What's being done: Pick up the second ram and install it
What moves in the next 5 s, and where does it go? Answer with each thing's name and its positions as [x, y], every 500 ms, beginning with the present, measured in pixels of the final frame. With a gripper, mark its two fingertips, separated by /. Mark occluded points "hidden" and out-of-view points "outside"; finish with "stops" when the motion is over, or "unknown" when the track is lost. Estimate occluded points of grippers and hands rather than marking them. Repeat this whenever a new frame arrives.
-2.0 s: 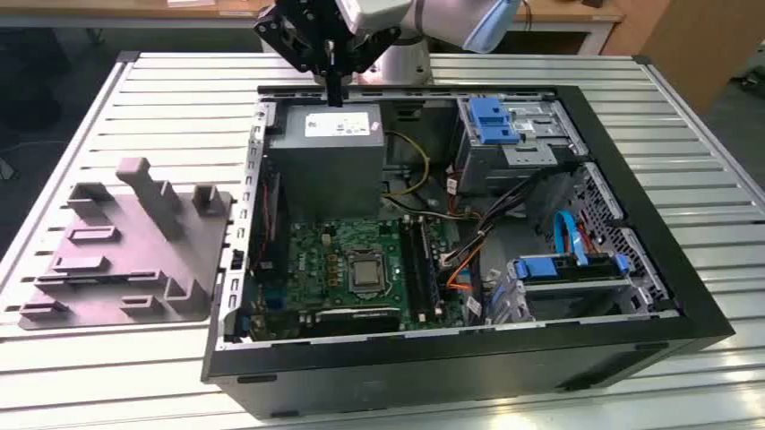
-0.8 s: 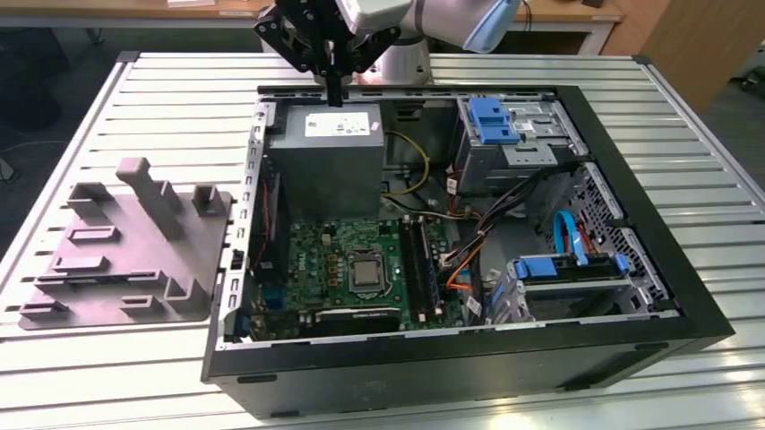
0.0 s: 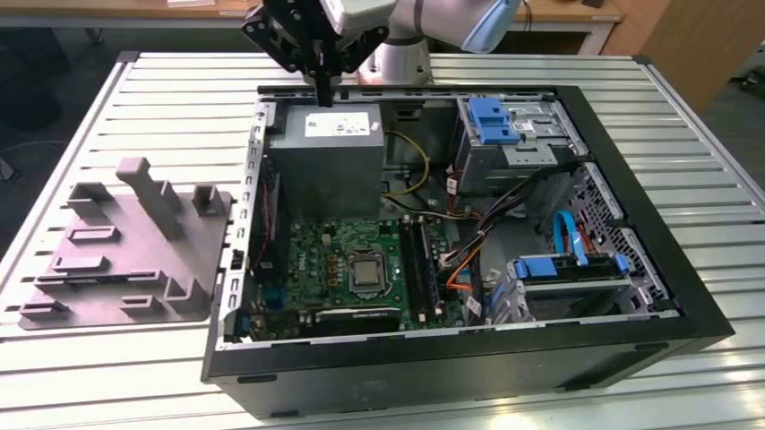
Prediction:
gripper: [327, 109]/[327, 109] [316, 109]/[315, 109] [304, 110]/[303, 110] [290, 110]/[290, 110] [275, 111]/[275, 111] [259, 111]/[259, 111] [243, 112]/[243, 112] [228, 112]/[228, 112] [214, 113]/[214, 113] [202, 113]/[202, 113] [189, 114]/[188, 114]

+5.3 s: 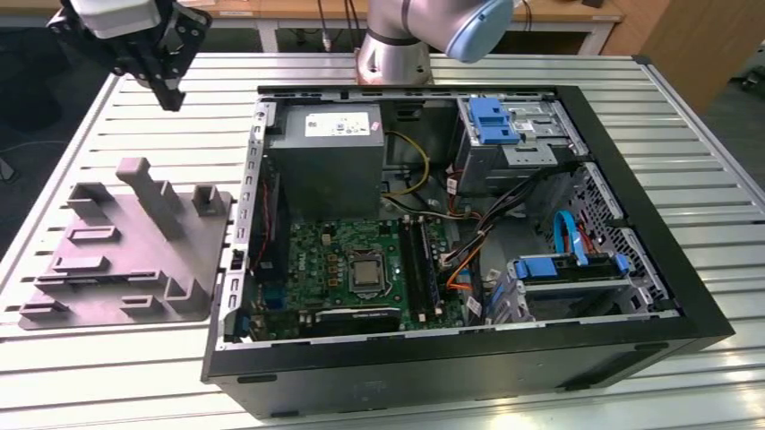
gripper: [179, 114]/[179, 114] [166, 115]/[166, 115] [156, 118]/[156, 118] [148, 122]/[148, 122] [140, 128]/[140, 128] [132, 132]/[132, 132] [123, 137]/[123, 137] [113, 143]/[113, 143] [104, 149]/[104, 149] [95, 156]/[95, 156] [88, 163]/[88, 163]

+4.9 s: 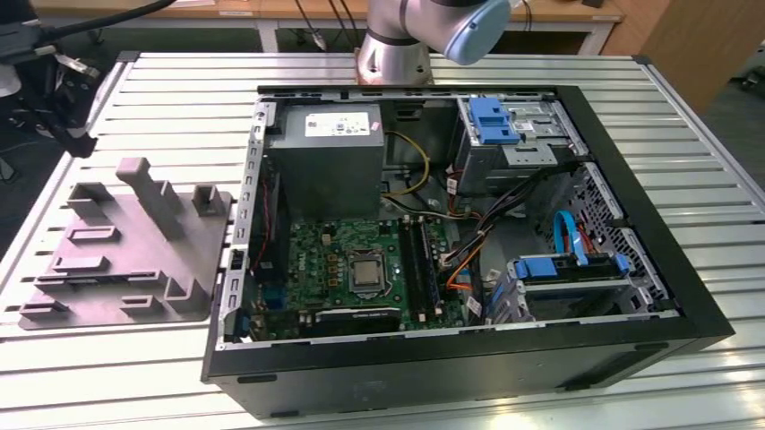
gripper: [89, 161]/[89, 161] [83, 170]/[83, 170] [78, 179]/[77, 179] [73, 187]/[73, 187] [69, 196]/[69, 196] [64, 204]/[64, 204] [60, 211]/[60, 211] [60, 219]/[60, 219] [61, 226]/[61, 226] [62, 232]/[62, 232] [64, 238]/[64, 238]

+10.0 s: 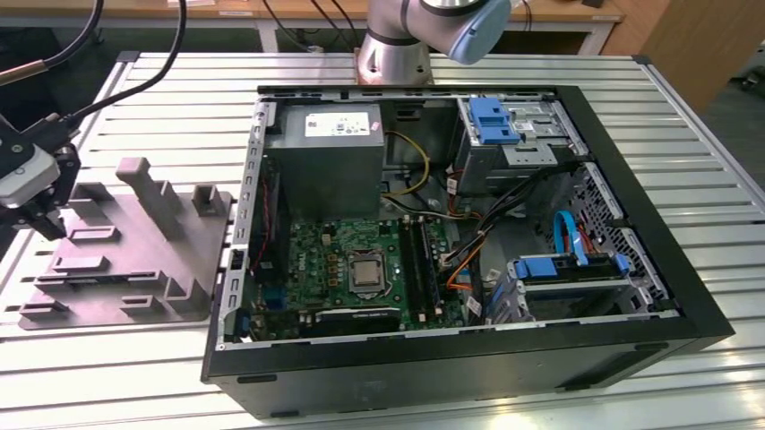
gripper: [63, 241]/[63, 241] [63, 242]/[63, 242] [63, 243]/[63, 243] [63, 244]/[63, 244] [63, 245]/[63, 245] [63, 246]/[63, 247] [63, 248]/[63, 248] [64, 249]/[64, 249] [65, 251]/[65, 251] stops

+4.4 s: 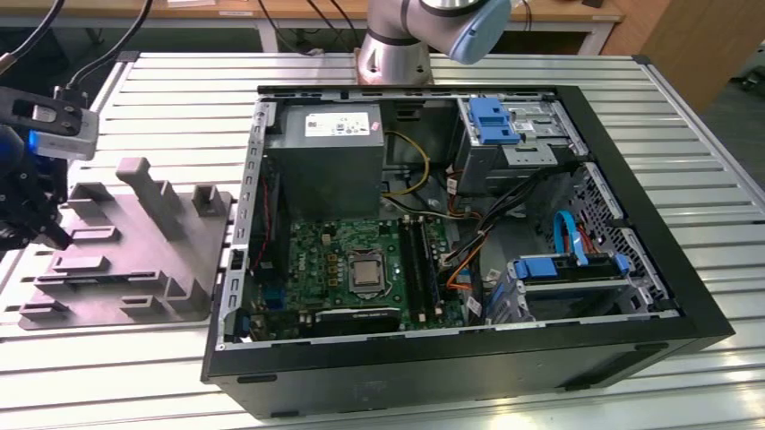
gripper: [66, 252]/[66, 253] [68, 255]/[67, 255] [70, 258]/[70, 258] [70, 258]/[70, 258] [75, 260]/[75, 260] [79, 262]/[79, 262] [83, 264]/[83, 265] [87, 267]/[87, 267] [90, 269]/[90, 269] stops

